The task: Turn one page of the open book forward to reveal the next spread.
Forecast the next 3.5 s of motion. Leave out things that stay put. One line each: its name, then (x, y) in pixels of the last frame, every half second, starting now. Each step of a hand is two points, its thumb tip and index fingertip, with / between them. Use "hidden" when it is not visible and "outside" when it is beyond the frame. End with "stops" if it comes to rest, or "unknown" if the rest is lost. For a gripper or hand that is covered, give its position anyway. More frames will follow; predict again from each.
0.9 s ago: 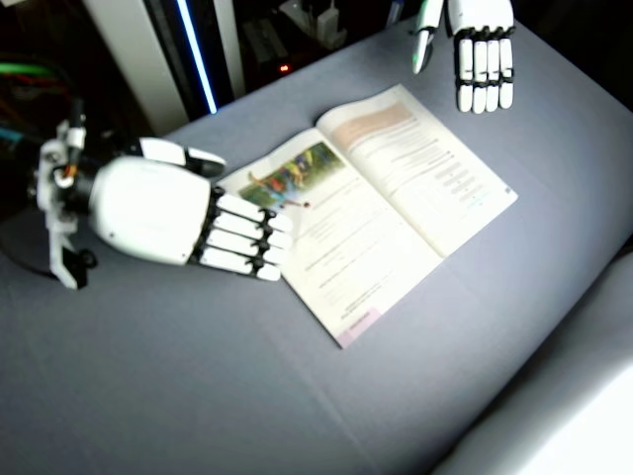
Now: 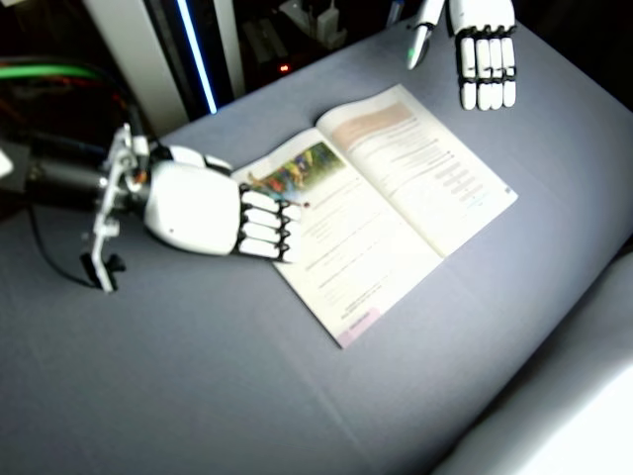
printed book page: (327, 229) (332, 226) (353, 213) (389, 178) (415, 170) (431, 147) (424, 157) (417, 167)
left white robot hand: (233, 171)/(300, 213) (236, 181)/(291, 214) (272, 167)/(330, 207) (325, 131)/(385, 158) (362, 79)/(402, 79) (392, 20)/(420, 6) (378, 16)/(424, 8) (365, 13)/(428, 10)
right white robot hand: (410, 67)/(470, 108) (410, 68)/(470, 109) (414, 67)/(475, 107) (430, 55)/(504, 91) (443, 53)/(522, 85) (452, 52)/(533, 83) (454, 47)/(537, 76) (456, 41)/(541, 70)

